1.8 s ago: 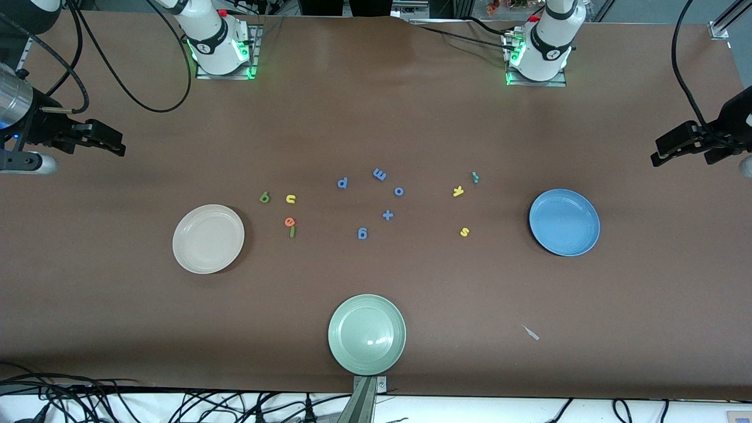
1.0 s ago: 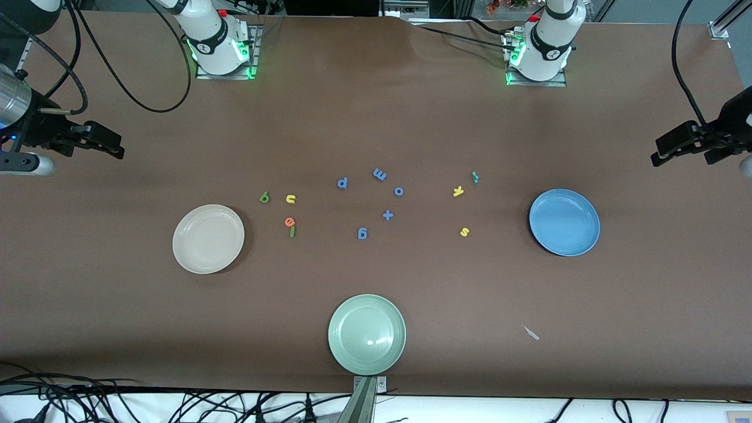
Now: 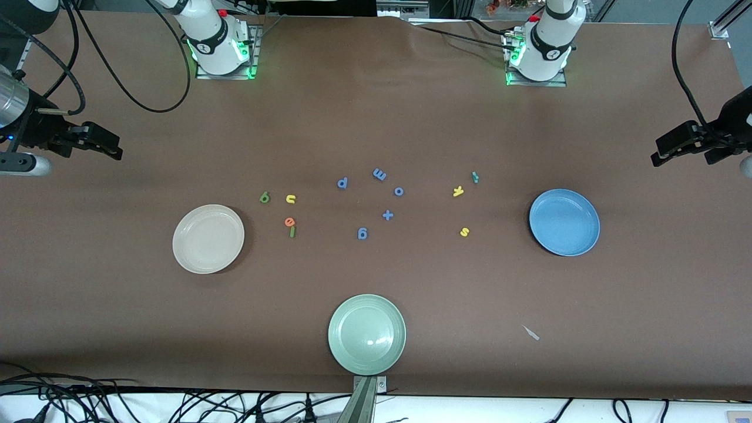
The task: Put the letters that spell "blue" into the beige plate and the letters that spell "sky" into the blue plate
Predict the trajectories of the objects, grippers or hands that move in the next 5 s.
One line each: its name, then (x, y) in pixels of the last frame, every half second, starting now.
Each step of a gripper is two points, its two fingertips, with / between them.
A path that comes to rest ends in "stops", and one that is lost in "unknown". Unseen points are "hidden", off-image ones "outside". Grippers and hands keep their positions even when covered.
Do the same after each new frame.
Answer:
robot's left gripper: (654, 161)/(704, 159) (654, 161)/(704, 159) (654, 161)/(704, 159) (654, 161)/(704, 159) (655, 161)/(704, 159) (655, 161)/(705, 159) (655, 161)/(705, 159) (655, 162)/(704, 160) (654, 163)/(703, 161) (655, 164)/(704, 161) (644, 182)/(687, 176)

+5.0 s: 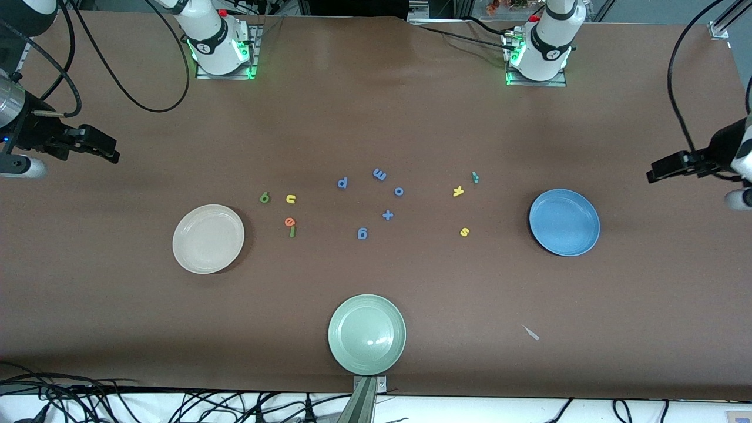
robot's left gripper: (648, 179)/(693, 173) (564, 206)/(600, 197) (517, 208)/(550, 202) (490, 211)/(519, 207) (467, 218)/(495, 218) (463, 225)/(492, 230) (461, 237)/(491, 246) (455, 232)/(482, 246) (454, 231)/(478, 244) stops
robot's right gripper: (70, 156)/(115, 159) (81, 156)/(125, 157) (82, 156)/(125, 157) (88, 160)/(130, 162) (157, 184)/(196, 184) (217, 200)/(250, 202) (239, 204)/(268, 208) (249, 195)/(276, 201) (252, 197)/(277, 203) (260, 201)/(269, 203) (251, 203)/(259, 205)

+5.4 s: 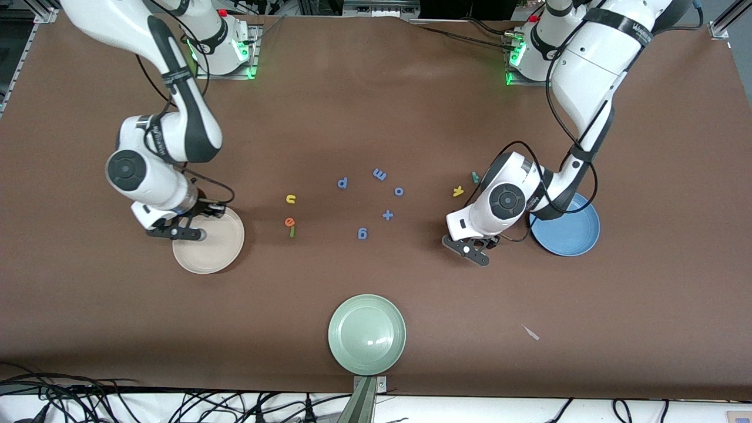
green letter l: (293, 231) (293, 231) (293, 231) (293, 231) (293, 231) (293, 231) (293, 231) (281, 231) (251, 230) (228, 229) (228, 231)
robot's left gripper: (454, 229)/(476, 242) (460, 232)/(472, 238) (468, 235)/(475, 238) (537, 235)/(544, 238) (559, 227)/(567, 230) (551, 224)/(575, 234) (537, 216)/(566, 219) (496, 201)/(524, 197) (474, 193)/(497, 187) (469, 185)/(489, 180) (469, 181)/(486, 178)
robot's right gripper: (210, 214)/(219, 215) (193, 222)/(202, 222) (195, 221)/(210, 222) (230, 222)/(246, 225) (279, 230)/(294, 234) (288, 231)/(303, 234) (287, 231)/(298, 234) (285, 235)/(288, 235) (236, 235)/(239, 235) (216, 229)/(219, 229) (217, 229)/(226, 230)

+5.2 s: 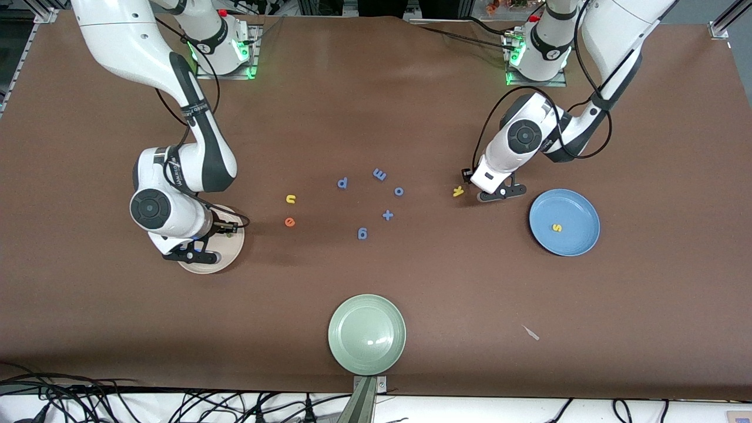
orange letter e: (289, 222) (289, 222) (289, 222) hidden hidden hidden hidden hidden hidden hidden (211, 231)
robot's left gripper: (469, 180)/(485, 177) (468, 177)/(477, 176) (482, 182)/(485, 182) (530, 195)/(533, 195) (556, 202)/(559, 202) (548, 209)/(564, 206) (508, 203)/(526, 199) (466, 186)/(484, 184) (456, 189)/(475, 188) (449, 191)/(468, 191) (449, 190)/(468, 191)
robot's right gripper: (214, 228)/(230, 230) (234, 223)/(257, 228) (275, 216)/(297, 223) (280, 217)/(300, 224) (280, 219)/(299, 226) (280, 224)/(288, 227) (235, 231)/(245, 232) (197, 236)/(217, 236) (221, 229)/(242, 232) (271, 210)/(291, 216) (287, 197)/(306, 203)

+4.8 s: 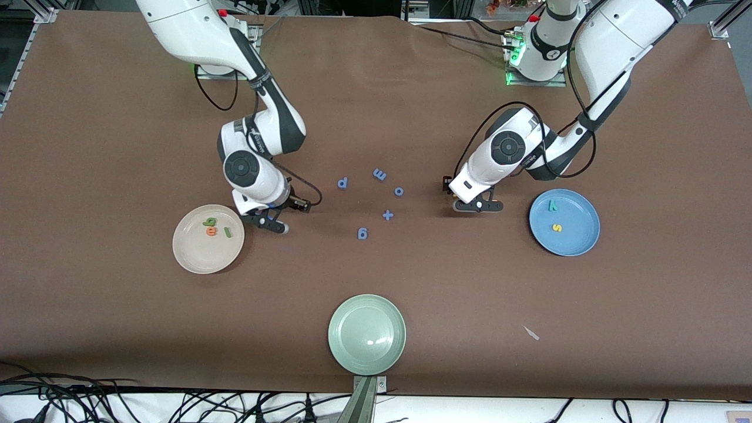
yellow letter u: hidden (290, 199) (290, 199) (290, 199) (280, 201) (242, 209) (216, 215) (214, 220) (220, 227) stops
robot's left gripper: (449, 191)/(468, 191) (448, 191)/(468, 191) (452, 192)/(466, 192) (455, 194)/(465, 193) (469, 203)/(478, 202) (517, 221)/(527, 218) (556, 220)/(566, 218) (560, 214)/(570, 212) (565, 215)/(581, 212) (590, 224)/(615, 216) (642, 213)/(680, 205)
robot's right gripper: (284, 202)/(303, 209) (283, 192)/(302, 199) (282, 194)/(301, 200) (282, 197)/(298, 202) (286, 200)/(294, 202) (246, 208)/(255, 210) (196, 221)/(205, 221) (205, 220)/(216, 221) (199, 220)/(220, 221) (193, 223)/(215, 223) (133, 189)/(173, 188)

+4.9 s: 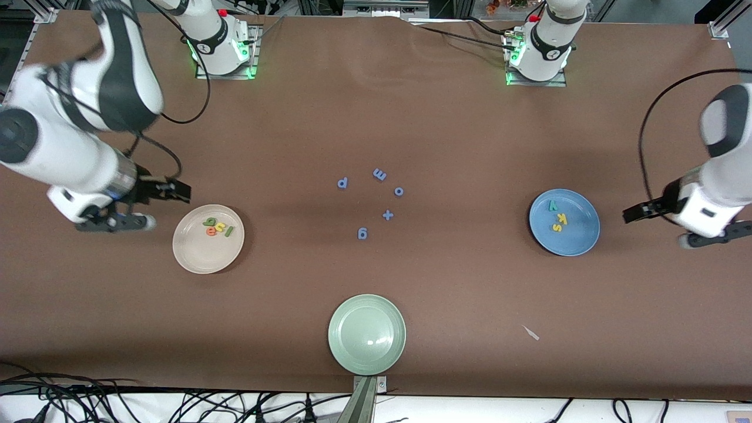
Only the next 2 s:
robot's left gripper: (624, 219)/(661, 209) (653, 204)/(695, 197) (653, 179)/(698, 171) (641, 167)/(687, 161) (638, 159)/(685, 154)
robot's right gripper: (151, 201)/(187, 200) (98, 165)/(143, 165) stops

